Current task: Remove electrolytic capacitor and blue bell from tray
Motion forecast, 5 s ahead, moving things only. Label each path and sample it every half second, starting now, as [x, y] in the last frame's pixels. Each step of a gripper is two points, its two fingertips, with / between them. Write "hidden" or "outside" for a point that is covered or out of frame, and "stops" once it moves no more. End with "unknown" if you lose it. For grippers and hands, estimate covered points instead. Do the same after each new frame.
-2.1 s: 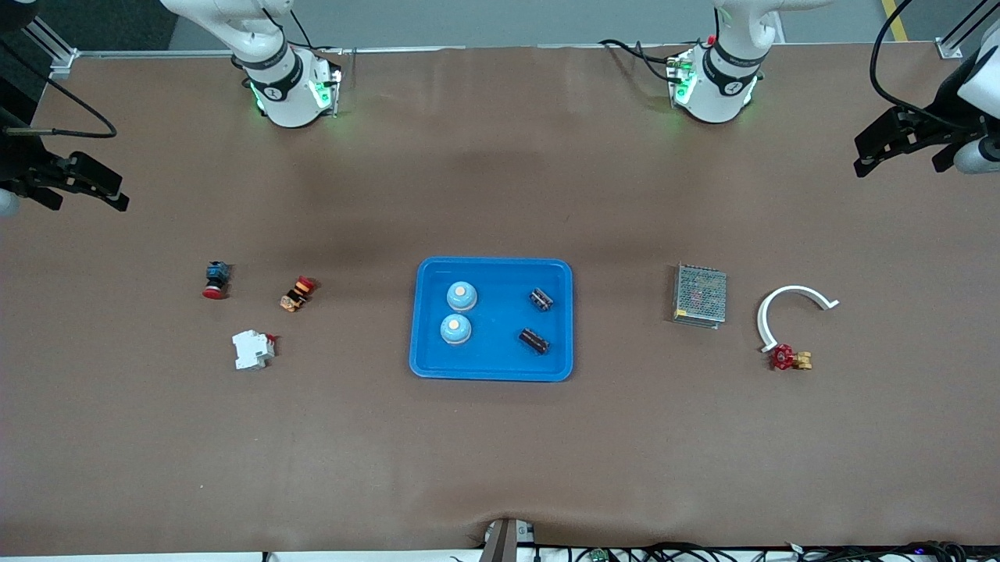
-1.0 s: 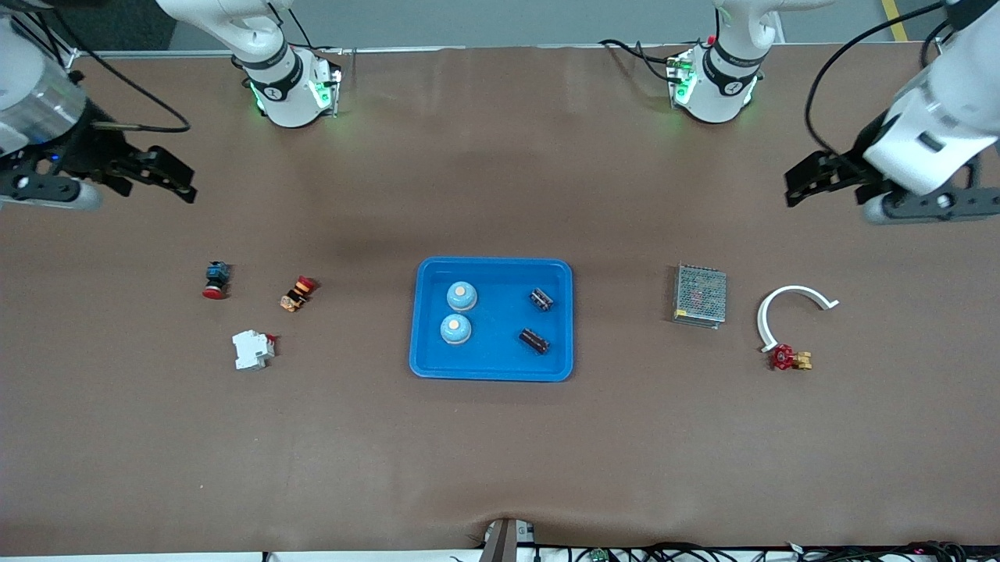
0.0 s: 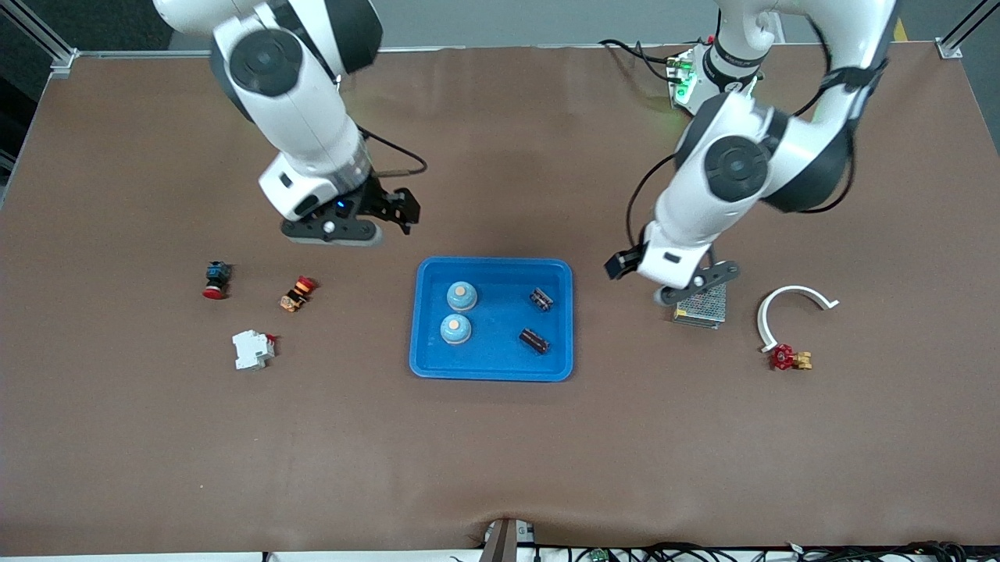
robot's left gripper: [618, 274]/[662, 256] [555, 295]/[591, 273] [533, 309]/[560, 289] [531, 307]/[550, 291] [533, 303]/[546, 291] [536, 312]/[546, 303] [583, 332]/[594, 321] [661, 329]/[674, 319] [725, 322]/[739, 312] [773, 312]/[788, 303] [806, 319]/[819, 310]
robot's right gripper: [353, 227]/[405, 229] [403, 260]/[451, 260] [424, 276]/[469, 276] [433, 285]/[475, 284] [434, 290]/[475, 289] [438, 293]/[479, 292] [440, 294]/[479, 293] [440, 293]/[479, 292] [442, 292]/[480, 291] stops

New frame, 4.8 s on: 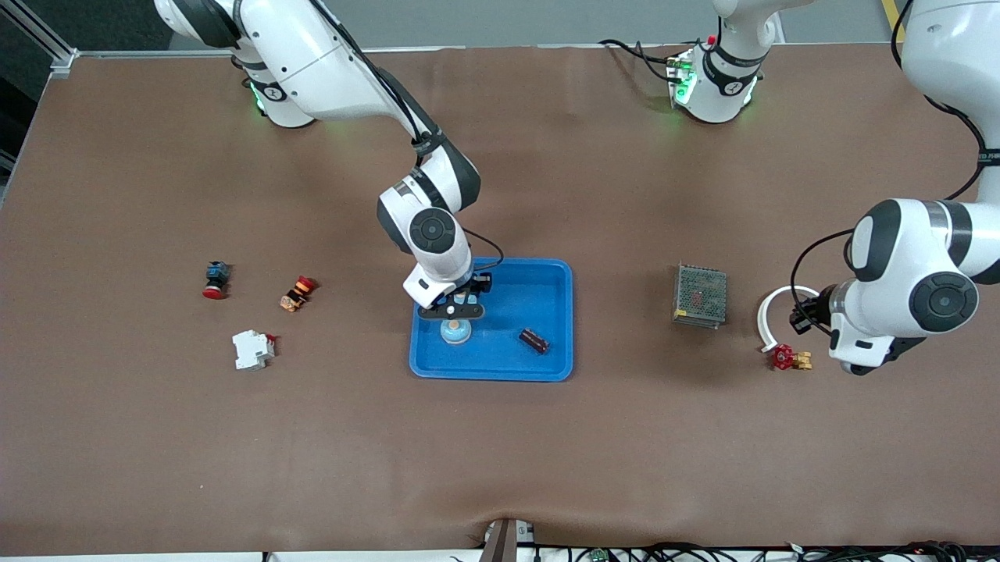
blue bell: [461, 295] [459, 293] [358, 293] [283, 308] [227, 333] [174, 358] [188, 365] [197, 369] stops
robot's left gripper: [797, 313]/[812, 304] [803, 323]/[816, 315] [799, 326]/[812, 318] [794, 329]/[807, 321] [788, 336]/[815, 320] [778, 348]/[812, 322] [717, 355]/[744, 322] [638, 357]/[660, 320] [571, 360]/[588, 328] [531, 352]/[543, 331] [521, 348]/[531, 332]
robot's right gripper: [449, 293]/[475, 293] [444, 292]/[471, 290] [357, 290]/[388, 278] [203, 320]/[231, 296] [122, 347]/[146, 318] [157, 369]/[177, 343] [173, 377]/[191, 352] [183, 380]/[200, 356] [183, 380]/[200, 356] [175, 386]/[201, 350] [154, 383]/[184, 345]

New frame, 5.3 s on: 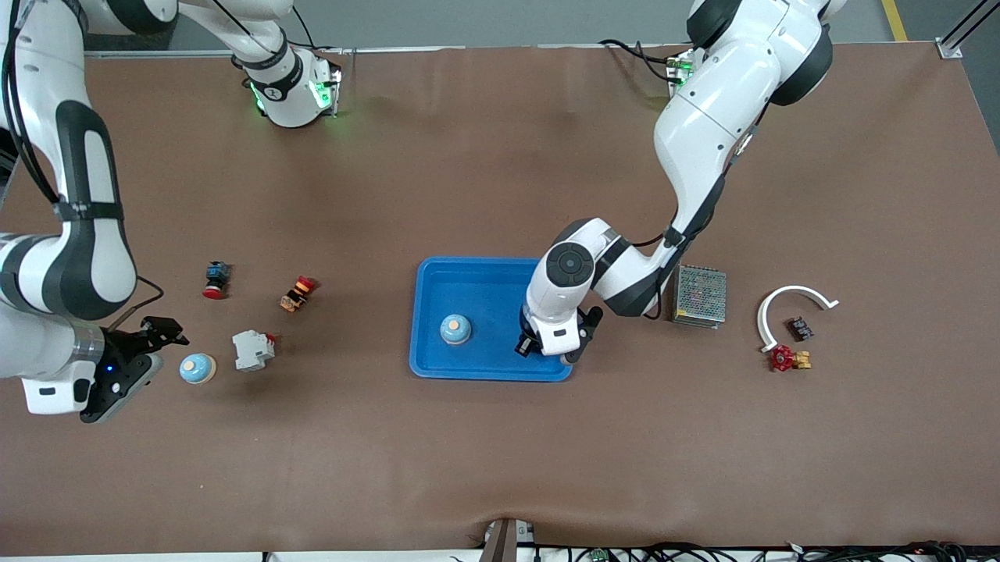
robot's left gripper: [524, 349]/[534, 333] [529, 349]/[535, 337] [559, 342]/[567, 330] [607, 329]/[617, 315] [668, 307]/[679, 294] [738, 275]/[751, 263] [772, 245]/[785, 235] [790, 238]/[802, 230] [776, 249]/[788, 242] [769, 263]/[781, 257] [761, 272]/[783, 260]
robot's right gripper: [147, 378]/[183, 342] [188, 355]/[235, 331] [271, 332]/[321, 326] [365, 314]/[415, 317] [407, 330]/[452, 334] [414, 334]/[458, 338] [429, 326]/[471, 328] [430, 330]/[471, 332] stops

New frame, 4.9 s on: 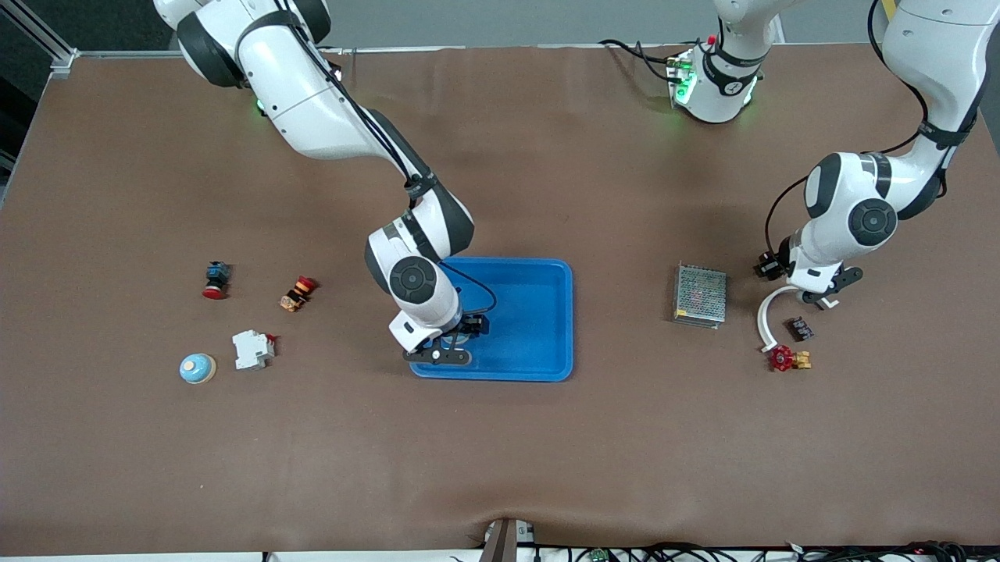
blue bell: [455, 329] hidden hidden hidden [248, 264] [238, 267] [221, 273] [236, 274] [250, 278] [261, 283] [261, 283]
robot's left gripper: [761, 269]/[780, 260] [772, 292]/[808, 274] [793, 310]/[836, 290] [815, 309]/[865, 285] [818, 299]/[871, 275] [813, 275]/[871, 252] [802, 244]/[863, 224] [815, 212]/[880, 195] [837, 195]/[903, 183] [839, 180]/[906, 171] [840, 180]/[907, 171]
robot's right gripper: [437, 330]/[476, 332] [441, 333]/[469, 335] [438, 324]/[466, 326] [396, 286]/[430, 283] [271, 275]/[306, 262] [203, 273]/[234, 255] [201, 285]/[228, 267] [224, 283]/[249, 266] [242, 289]/[266, 273] [248, 292]/[272, 276] [249, 293]/[274, 276]

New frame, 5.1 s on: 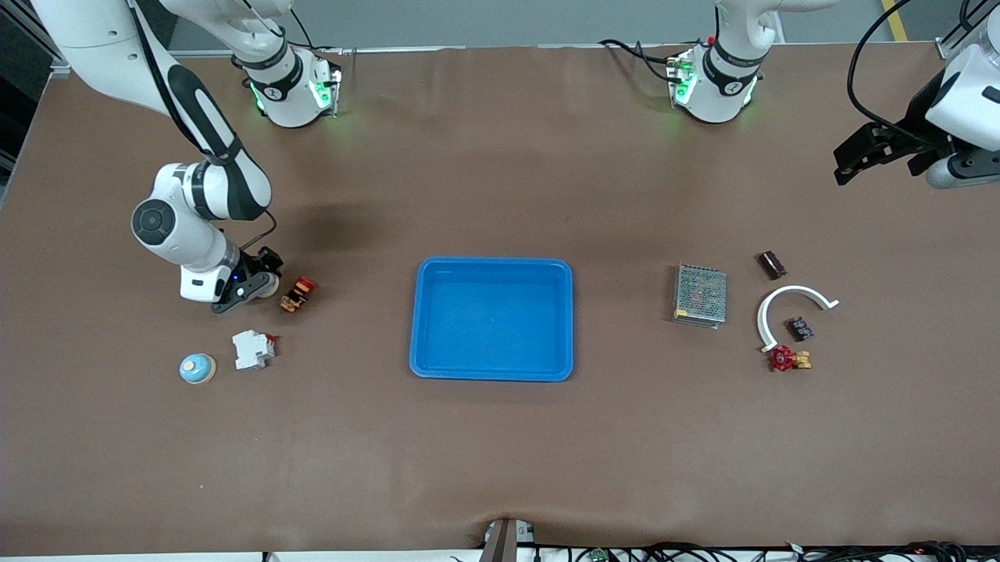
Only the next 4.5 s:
robot's right gripper: [246, 294]/[276, 274] [236, 300]/[271, 277] [170, 301]/[213, 274] [117, 267]/[175, 249] [64, 231]/[132, 227] [67, 222]/[131, 221] [53, 210]/[120, 209] [41, 202]/[107, 203] stops

